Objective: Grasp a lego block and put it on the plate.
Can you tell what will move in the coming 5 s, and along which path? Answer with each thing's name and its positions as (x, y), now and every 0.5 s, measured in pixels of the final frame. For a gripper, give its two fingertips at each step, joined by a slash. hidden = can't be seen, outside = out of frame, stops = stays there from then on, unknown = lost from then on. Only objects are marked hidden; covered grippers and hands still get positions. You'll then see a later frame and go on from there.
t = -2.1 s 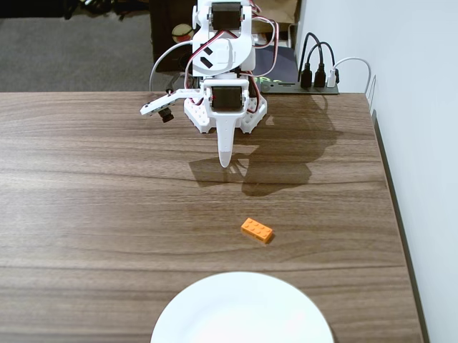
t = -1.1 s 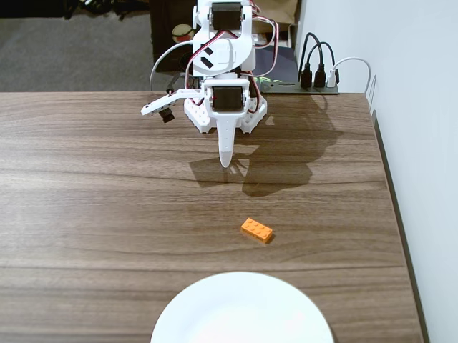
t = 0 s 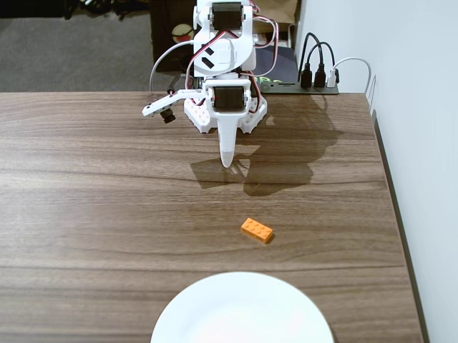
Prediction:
gripper: (227, 166)/(227, 166) (227, 166)/(227, 166) (225, 171)/(225, 171) (220, 176)/(220, 176) (216, 202)/(216, 202) (209, 228)/(209, 228) (229, 205)/(230, 205) (236, 211)/(245, 206) (237, 228)/(258, 216) (239, 239)/(259, 227) (244, 242)/(251, 238)

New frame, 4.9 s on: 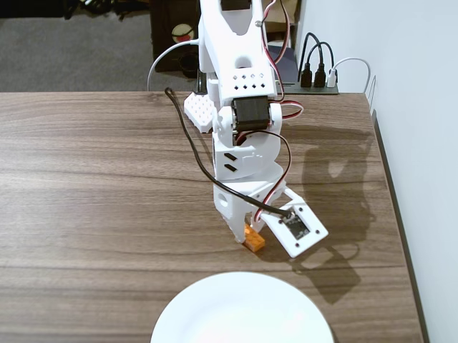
orange lego block: (251, 238) (273, 230) (291, 252) (275, 285) (254, 301) (251, 308) (252, 319) stops
gripper: (244, 242)/(251, 238) (264, 233)/(272, 230) (286, 258)/(296, 256) (265, 293)/(276, 292) (251, 303)/(261, 304) (246, 307)/(256, 308) (249, 307)/(269, 310) (245, 238)/(246, 239) (230, 192)/(230, 192) (224, 178)/(224, 178) (222, 174)/(222, 175)

